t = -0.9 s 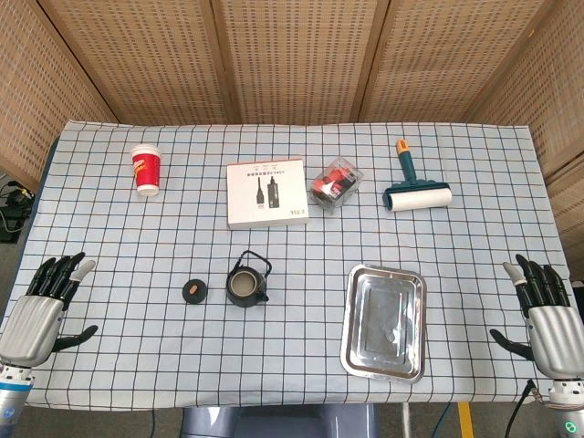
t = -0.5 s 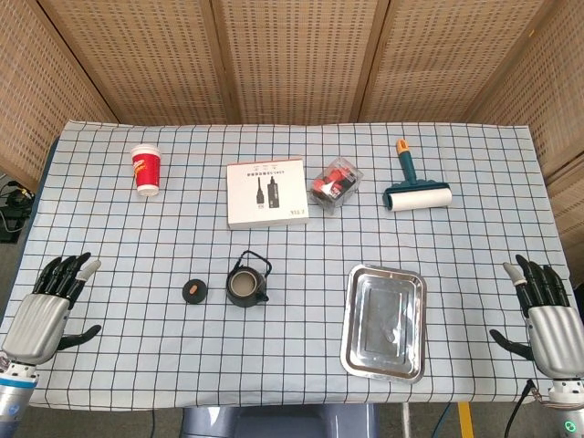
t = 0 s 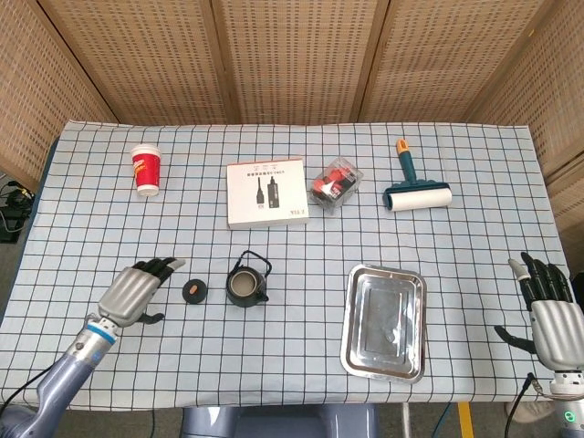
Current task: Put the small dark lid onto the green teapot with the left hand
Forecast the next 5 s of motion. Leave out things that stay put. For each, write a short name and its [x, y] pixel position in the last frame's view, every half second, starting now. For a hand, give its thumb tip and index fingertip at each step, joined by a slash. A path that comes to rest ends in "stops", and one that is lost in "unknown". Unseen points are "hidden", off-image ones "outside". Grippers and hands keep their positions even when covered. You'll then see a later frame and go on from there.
small dark teapot lid: [194, 291] [194, 291] [194, 291] [191, 295] [204, 283] [229, 282] [242, 284] stops
left robot hand: [163, 316]/[184, 262] [185, 308]/[211, 269] [189, 306]/[209, 276] [188, 304]/[204, 278] [200, 294]/[217, 267] [226, 289]/[242, 267] [239, 289]/[254, 269] [241, 292]/[268, 251] [222, 281]/[251, 226] [222, 294]/[241, 280] [233, 301]/[253, 284]
right robot hand: [496, 328]/[510, 261] [498, 326]/[511, 259] [499, 325]/[514, 258] [499, 325]/[514, 258] [499, 325]/[514, 258] [500, 324]/[517, 257] stops

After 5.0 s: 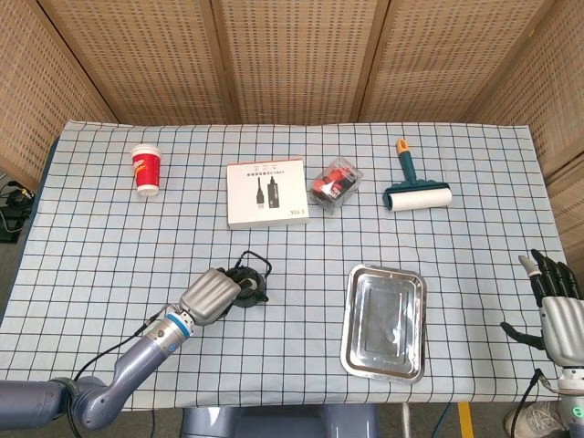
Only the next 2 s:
left robot hand: [233, 301]/[253, 284] [235, 299]/[255, 282] [235, 295]/[254, 277] [207, 281]/[226, 246] [137, 284]/[142, 220]

